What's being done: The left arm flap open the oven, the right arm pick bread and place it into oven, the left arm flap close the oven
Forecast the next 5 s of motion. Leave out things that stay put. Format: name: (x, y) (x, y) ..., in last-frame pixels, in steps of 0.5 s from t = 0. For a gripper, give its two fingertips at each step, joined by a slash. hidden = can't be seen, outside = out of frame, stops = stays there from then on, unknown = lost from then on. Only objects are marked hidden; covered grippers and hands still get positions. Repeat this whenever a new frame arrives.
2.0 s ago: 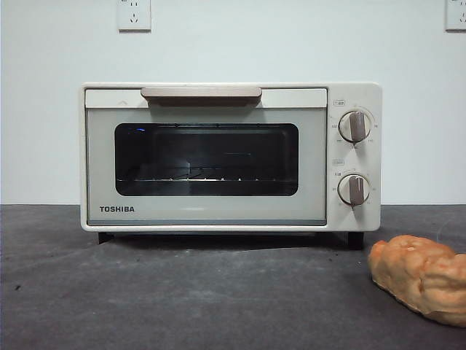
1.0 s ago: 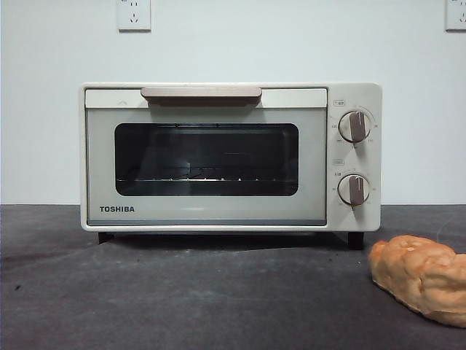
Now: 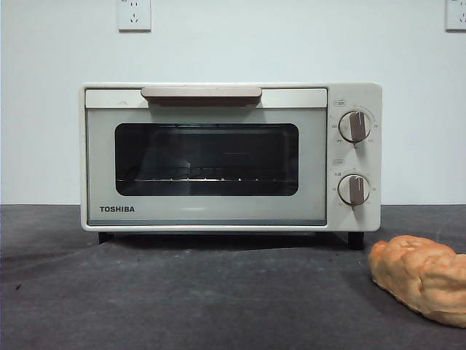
golden bread loaf: (427, 280) (427, 280) (427, 280) (427, 280) (425, 247) (441, 110) (443, 25) (443, 10) (442, 8) stops
oven door with glass window: (206, 157) (206, 157) (206, 157) (206, 157) (206, 157) (206, 157) (206, 157) (206, 157) (205, 156) (201, 167) (197, 230)
left gripper: outside outside outside outside outside (100, 12)/(105, 7) (170, 66)/(175, 61) (196, 88)/(201, 84) (207, 90)/(212, 86) (213, 132)/(220, 127) (202, 157)/(212, 152)
right gripper: outside outside (414, 138)/(464, 130) (385, 256)/(455, 234) (389, 242)/(436, 228) (418, 111)/(456, 105) (423, 21)/(460, 21) (423, 4)/(460, 6) (422, 2)/(459, 4) stops

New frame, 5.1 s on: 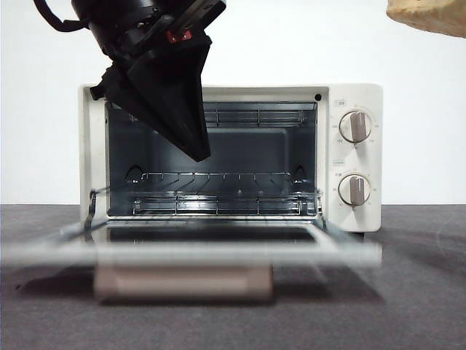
golden bread loaf: (441, 7) (440, 7) (419, 18) (341, 47) (250, 113) (247, 158) (243, 165) (238, 170) stops
left gripper: (199, 160)/(209, 155) (188, 120)/(197, 116) (100, 64)/(107, 59) (4, 74)/(14, 69) outside outside outside outside outside outside (3, 80)/(13, 74)
right gripper: (419, 0)/(457, 2) (419, 0)/(457, 2) (390, 12)/(432, 16) (306, 37)/(353, 46) (228, 99)/(266, 105) (233, 145)/(265, 152) (224, 144)/(271, 154) (214, 120)/(277, 141) (222, 40)/(288, 80) (343, 0)/(392, 36) (384, 0)/(424, 29)

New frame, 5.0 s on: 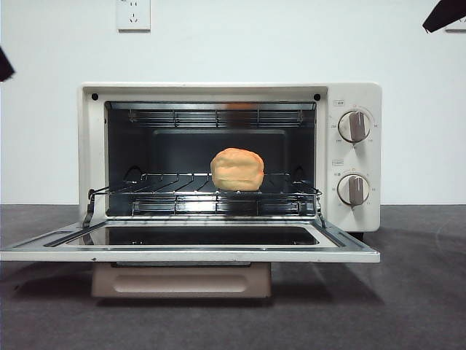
golden bread loaf: (238, 170) (238, 170) (238, 170) (238, 170) (239, 167) (240, 160) stops
oven door with glass window: (197, 244) (197, 244) (197, 244) (197, 243) (199, 220) (205, 167) (206, 156) stops
left gripper: (3, 80)/(13, 74) (13, 163)/(22, 157) (21, 235)/(29, 229) (38, 265)/(45, 259) (53, 248)/(59, 242) (74, 178)/(79, 172) (79, 101)/(84, 95) outside outside outside outside
right gripper: (386, 0)/(425, 29) (391, 0)/(430, 34) (390, 0)/(428, 34) (389, 0)/(427, 33) (387, 0)/(426, 32) (387, 0)/(427, 32) (387, 0)/(427, 32) (377, 0)/(416, 24) (357, 0)/(394, 5) (353, 0)/(390, 1) (353, 0)/(390, 1)

